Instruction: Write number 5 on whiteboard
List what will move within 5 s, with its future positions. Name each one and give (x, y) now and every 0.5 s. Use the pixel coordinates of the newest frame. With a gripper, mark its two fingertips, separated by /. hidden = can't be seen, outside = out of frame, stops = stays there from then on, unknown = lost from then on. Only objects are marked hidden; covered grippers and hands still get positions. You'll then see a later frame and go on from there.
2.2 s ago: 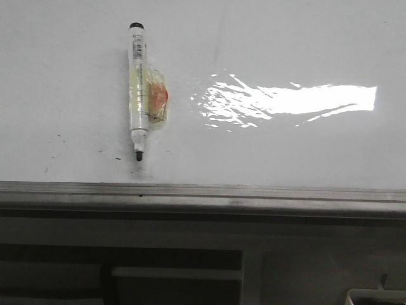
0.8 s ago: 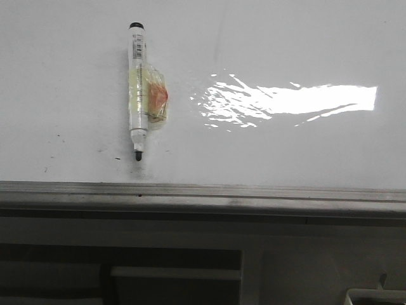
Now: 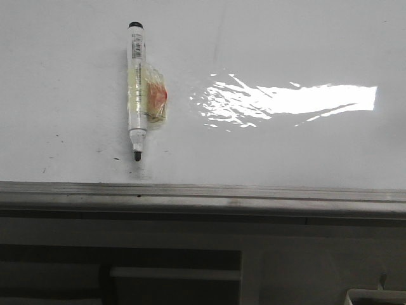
white marker with taped red magnet: (143, 93) (143, 93) (143, 93) (143, 95) (143, 103) (145, 105) (142, 106) (152, 104) (168, 98) (181, 93) (183, 97)
left gripper: outside outside (127, 110)/(82, 109) (157, 123)/(139, 56) (143, 153)/(140, 92) (116, 168)/(108, 141) (108, 164)/(102, 129) (118, 161)/(113, 123) (134, 154)/(128, 114) (147, 149)/(141, 106) (148, 152)/(140, 108)
right gripper: outside outside outside outside outside outside (181, 69)/(189, 51) (176, 81)/(184, 62) (169, 98)/(176, 77) (160, 111)/(167, 88) (149, 110)/(159, 88)

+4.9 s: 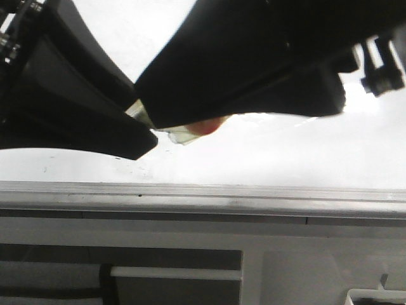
white marker with taped red magnet: (182, 93) (187, 115) (238, 112) (246, 39) (253, 36) (260, 51) (266, 66) (264, 82) (266, 97) (281, 97) (301, 95)
left gripper: (148, 149)/(140, 105) (145, 168)/(141, 122) (116, 42)/(105, 10) outside outside outside outside outside outside outside outside
right gripper: (146, 108)/(155, 86) (164, 116)/(171, 95) (208, 109)/(212, 83) (227, 32)/(234, 14) (234, 30)/(243, 14) (240, 48)/(250, 30) (245, 65)/(257, 47) (243, 81)/(256, 63) (245, 94)/(258, 75) (261, 94)/(273, 75) (281, 93)/(293, 74)

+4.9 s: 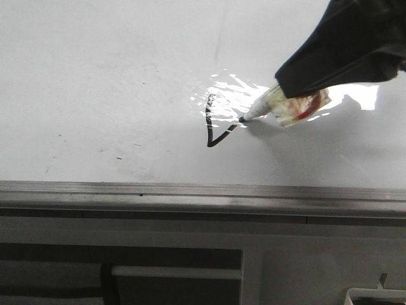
white marker with taped red magnet: (301, 89) (298, 119) (276, 139) (262, 77) (261, 68) (269, 69) (266, 69) (260, 71) (273, 64) (290, 53) (308, 43)
right gripper: (281, 88)/(293, 69) (280, 117)/(292, 98) (259, 138)/(271, 119) (243, 73)/(256, 56) (242, 64)/(255, 47) (249, 66)/(262, 48) (247, 66)/(260, 49) (241, 68)/(254, 51) (255, 60)/(267, 43) (274, 49)/(286, 32) (293, 38)/(304, 22)

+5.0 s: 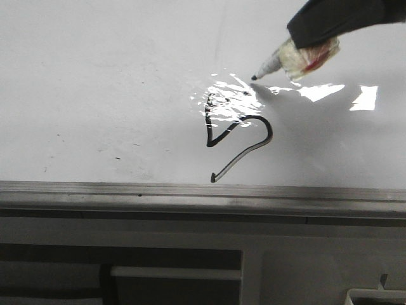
white marker with taped red magnet: (308, 43) (255, 69) (218, 77) (200, 73) (194, 75) (194, 83) (182, 74) (166, 60) (138, 80) (121, 107) (117, 114)
left gripper: outside (18, 24)/(10, 0) (75, 47)/(73, 12) (148, 88)/(143, 42) (180, 114)/(168, 65) (172, 115)/(163, 68) (169, 105)/(158, 69) (167, 92)/(154, 69) (140, 113)/(109, 50) (128, 134)/(117, 81) (127, 138)/(120, 83)
right gripper: (293, 38)/(304, 22) (231, 62)/(241, 42) (189, 68)/(198, 46) (170, 64)/(178, 40) (162, 65)/(170, 40) (162, 73)/(169, 46) outside outside outside outside outside

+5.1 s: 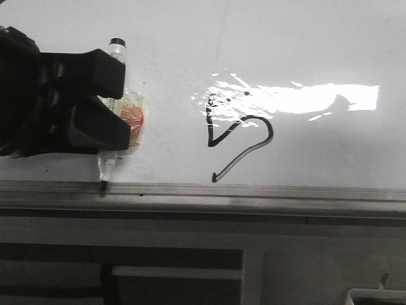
white marker with taped red magnet: (117, 114) (142, 127) (145, 127) (146, 121) (147, 114) (147, 109) stops
left gripper: (127, 138)/(120, 81) (151, 154)/(152, 102) (154, 154)/(158, 102) (155, 147)/(160, 97) (156, 140)/(162, 93) (157, 133)/(164, 87) (162, 127)/(165, 78) (167, 121)/(166, 69) (175, 113)/(167, 60) outside outside

